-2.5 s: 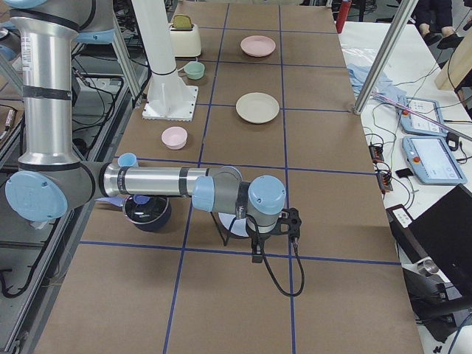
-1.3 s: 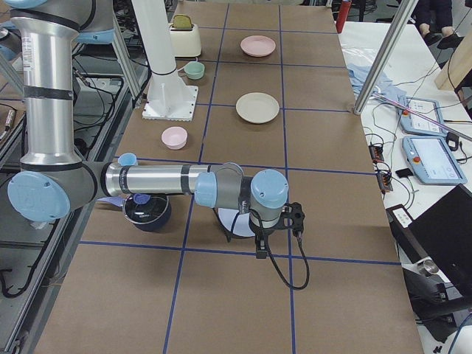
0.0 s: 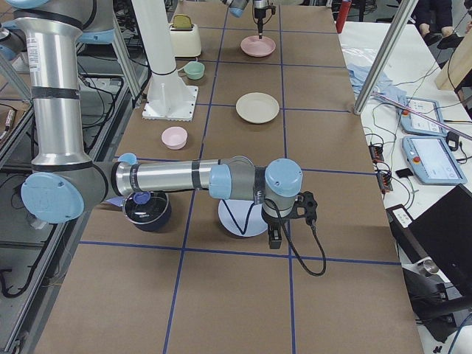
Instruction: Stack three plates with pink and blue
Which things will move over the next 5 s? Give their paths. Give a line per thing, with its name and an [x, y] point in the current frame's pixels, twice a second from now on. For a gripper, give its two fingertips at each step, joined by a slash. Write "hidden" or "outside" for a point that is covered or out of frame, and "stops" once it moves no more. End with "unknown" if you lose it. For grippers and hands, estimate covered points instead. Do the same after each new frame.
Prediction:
pink plate: [258, 46] [258, 47] [258, 47] [262, 46] [270, 41] [271, 48] [265, 66] [262, 71] [260, 77] [257, 84] [258, 93]
light blue plate: [244, 215] [244, 215] [244, 215] [244, 215] [244, 215] [245, 213] [247, 209] [247, 208] [248, 203] [249, 196] [252, 186]
robot's left gripper: [260, 35]/[260, 38] [259, 39]/[259, 40] [258, 40]/[258, 40] [261, 35]/[261, 35] [268, 32]/[269, 32] [269, 35]/[269, 35] [261, 55]/[261, 55] [256, 62]/[257, 62] [255, 65]/[256, 65] [250, 76]/[250, 76] [250, 85]/[251, 85]
robot's right gripper: [270, 216]/[272, 243] [270, 215]/[272, 242] [271, 214]/[273, 241] [271, 214]/[272, 240] [271, 210]/[272, 235] [263, 209]/[264, 232] [255, 220]/[256, 242] [252, 227]/[253, 248] [252, 231]/[253, 234] [252, 217]/[252, 218] [255, 206]/[255, 207]

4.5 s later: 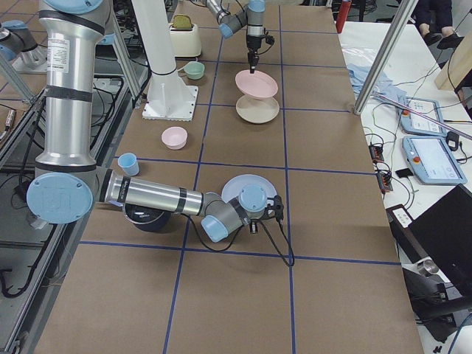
pink plate: [257, 84] [258, 93] [258, 102] [258, 106] stops
light blue plate: [249, 196] [252, 187] [255, 177] [260, 161] [267, 140] [264, 127] [261, 114] [257, 102] stops
robot's left gripper: [250, 75]/[251, 75] [250, 85]/[251, 85] [253, 88]/[253, 88] [254, 88]/[256, 90] [257, 72]/[260, 76] [266, 53]/[266, 58] [269, 42]/[268, 48] [271, 40]/[271, 46] [271, 40]/[271, 46] [271, 37]/[270, 44] [277, 14]/[273, 22]
robot's right gripper: [252, 217]/[252, 218] [255, 206]/[255, 207] [257, 202]/[258, 203] [260, 193]/[260, 194] [268, 167]/[268, 168] [270, 138]/[270, 139] [266, 116]/[265, 116] [256, 115]/[256, 116] [257, 113]/[256, 117] [271, 107]/[270, 123] [282, 141]/[284, 159]

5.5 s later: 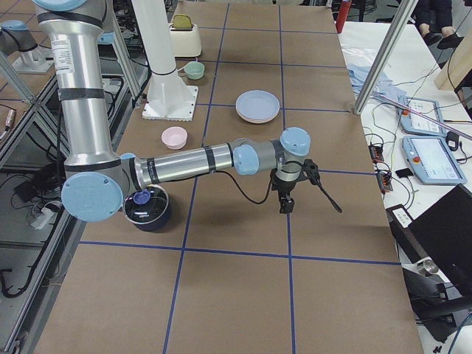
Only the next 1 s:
robot's left gripper: outside/[274, 4] outside outside
robot's right gripper: [274, 189]/[282, 210] [266, 211]/[274, 233] [264, 230]/[269, 256]

